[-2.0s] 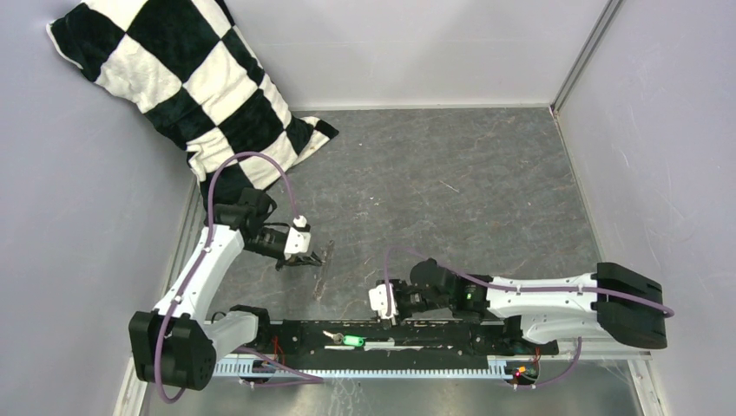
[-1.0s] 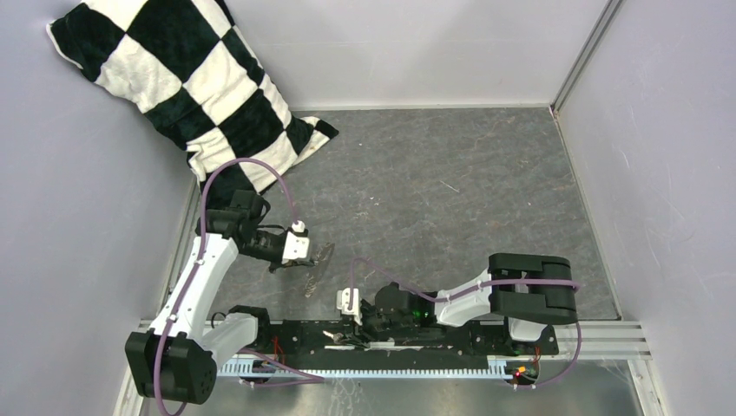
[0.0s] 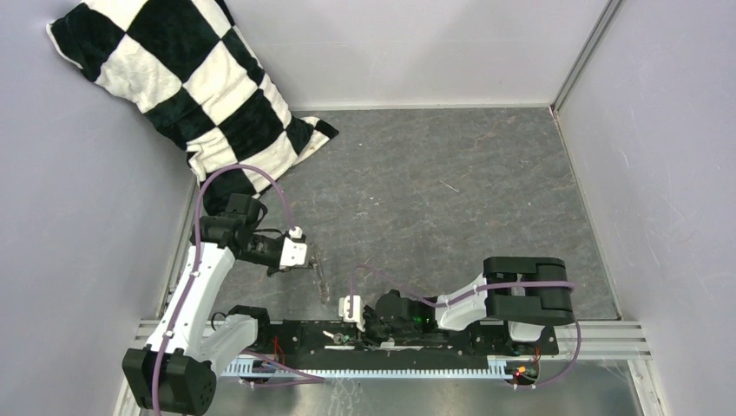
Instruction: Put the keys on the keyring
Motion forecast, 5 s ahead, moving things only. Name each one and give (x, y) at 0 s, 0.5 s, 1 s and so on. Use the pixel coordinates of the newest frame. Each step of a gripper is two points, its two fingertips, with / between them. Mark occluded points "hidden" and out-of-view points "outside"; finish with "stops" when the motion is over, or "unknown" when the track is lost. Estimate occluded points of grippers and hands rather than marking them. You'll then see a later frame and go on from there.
metal keyring plate with rings: (320, 274) (317, 277) (316, 279) (323, 297) (329, 292) stops
key with green tag: (346, 339) (346, 339) (348, 337) (349, 294) (363, 297) (371, 306) (371, 306) (370, 306) (370, 305) (370, 305) (370, 298)
robot's left gripper: (313, 266)/(313, 266) (312, 270)/(312, 270) (311, 273)/(311, 273) (320, 290)/(320, 290) stops
robot's right gripper: (344, 343)/(345, 331) (340, 341)/(341, 333) (344, 334)/(344, 334) (351, 287)/(351, 287) (363, 298)/(363, 297) (368, 296)/(368, 286) (373, 307)/(372, 295) (374, 303)/(371, 292) (371, 305)/(368, 295) (370, 304)/(368, 298) (368, 293)/(368, 293)

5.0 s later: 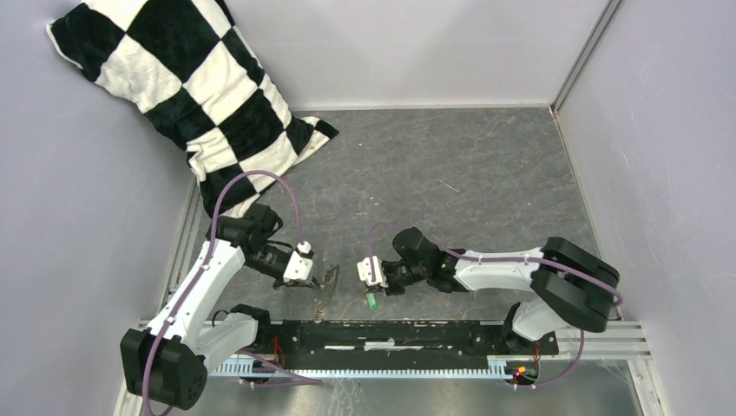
key with green tag: (370, 298) (358, 279) (350, 272) (345, 271) (355, 278) (343, 288) (337, 292) hidden hidden hidden hidden
robot's right gripper: (367, 291)/(367, 291) (354, 273)/(354, 273) (344, 271)/(344, 271) (341, 272)/(341, 272) (350, 274)/(350, 274) (338, 277)/(338, 277) (336, 286)/(336, 286) stops

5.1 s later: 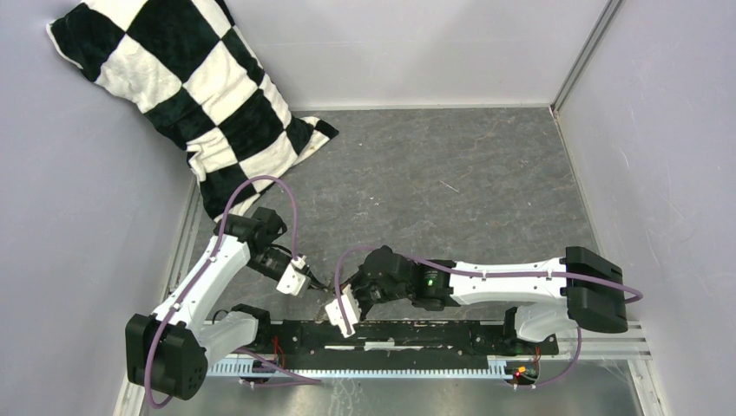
metal keyring plate with rings: (328, 300) (328, 300) (328, 300) (327, 301) (326, 302) (325, 302) (323, 300) (334, 290) (346, 279) (344, 272) (350, 271)
key with green tag: hidden hidden hidden hidden hidden hidden hidden hidden (352, 260) (425, 257) hidden
robot's left gripper: (325, 289)/(325, 289) (325, 289)/(325, 289) (325, 290)/(325, 290) (325, 291)/(325, 291) (324, 292)/(324, 292) (321, 294)/(321, 294) (322, 285)/(322, 285) (330, 283)/(330, 283) (339, 264)/(339, 264) stops
robot's right gripper: (333, 291)/(333, 291) (333, 292)/(333, 292) (331, 291)/(331, 291) (330, 291)/(330, 291) (325, 291)/(325, 291) (323, 290)/(323, 290) (321, 284)/(321, 283) (326, 276)/(325, 268) (340, 246)/(342, 223) (354, 220)/(361, 197) (413, 232)/(428, 219)

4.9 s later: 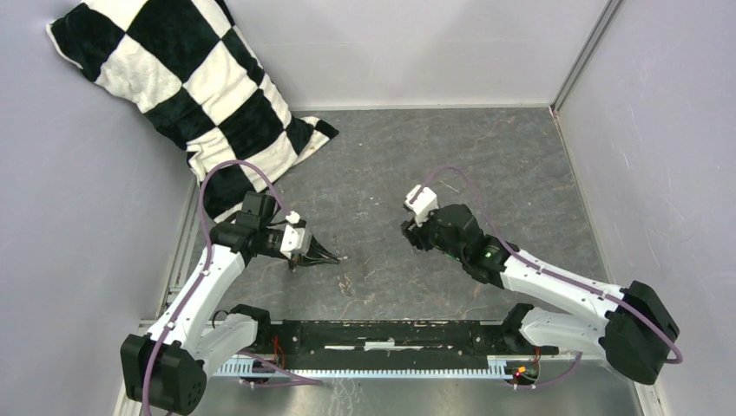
metal keyring plate with rings: (351, 271) (339, 269) (342, 272) (340, 272) (340, 265) (337, 260) (335, 280) (333, 291) stops
robot's left gripper: (339, 261)/(339, 261) (338, 264)/(338, 264) (337, 266)/(337, 266) (338, 266)/(338, 266) (340, 252)/(340, 252) (333, 252)/(333, 252) (330, 265)/(330, 265) (329, 267)/(329, 267) (313, 257)/(312, 263) (308, 266)/(308, 269) (311, 267)/(311, 272)
robot's right gripper: (404, 230)/(418, 216) (432, 243)/(449, 238) (443, 248)/(454, 247) (446, 251)/(452, 250) (430, 234)/(430, 234) (390, 245)/(397, 237) (346, 242)/(351, 231) (363, 274)/(374, 247) (359, 282)/(369, 253) (361, 274)/(374, 245) (362, 275)/(376, 246)

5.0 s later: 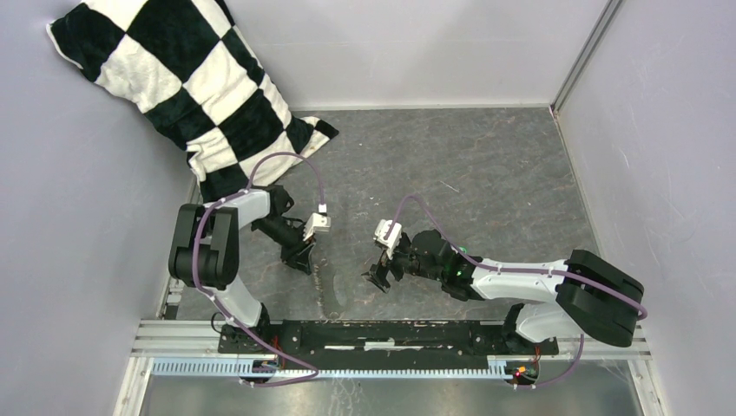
robot's left gripper: (311, 267)/(311, 272) (319, 262)/(319, 266) (327, 244)/(327, 244) (308, 217)/(312, 226) (273, 188)/(289, 203) (247, 185)/(272, 199) (249, 193)/(273, 205) (250, 193)/(273, 206) (250, 194)/(273, 206) (251, 196)/(273, 208) (281, 200)/(298, 221)
robot's right gripper: (362, 275)/(376, 245) (364, 275)/(377, 247) (365, 270)/(380, 243) (333, 257)/(350, 235) (335, 246)/(358, 229) (324, 256)/(338, 246) (332, 261)/(346, 252) (332, 254)/(340, 250) (333, 256)/(336, 255) (330, 256)/(330, 256) (329, 242)/(329, 242)

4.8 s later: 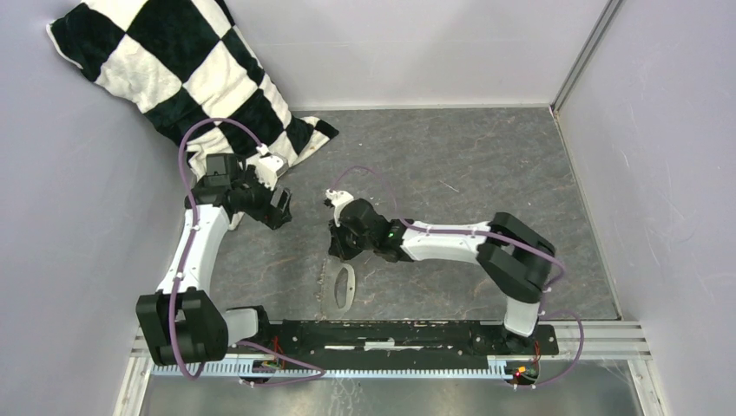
metal keyring plate with rings: (338, 286) (334, 266) (329, 245) (333, 245) (332, 253) (329, 257) (337, 249) (336, 249) (342, 259) (341, 249) (335, 244)
robot's left gripper: (268, 201)/(290, 217) (294, 201)/(301, 233) (317, 219)/(315, 251) (325, 208)/(325, 230) (328, 229)/(327, 242) (326, 231)/(326, 231) (324, 238)/(324, 238) (326, 239)/(326, 239) (330, 230)/(330, 230) stops
robot's right gripper: (330, 250)/(330, 250) (329, 233)/(329, 233) (335, 229)/(335, 229) (335, 226)/(335, 226) (330, 228)/(330, 228) (327, 229)/(327, 228) (349, 233)/(356, 210) (343, 245)/(346, 227) (344, 247)/(346, 232) (337, 240)/(339, 227) (335, 232)/(336, 228)

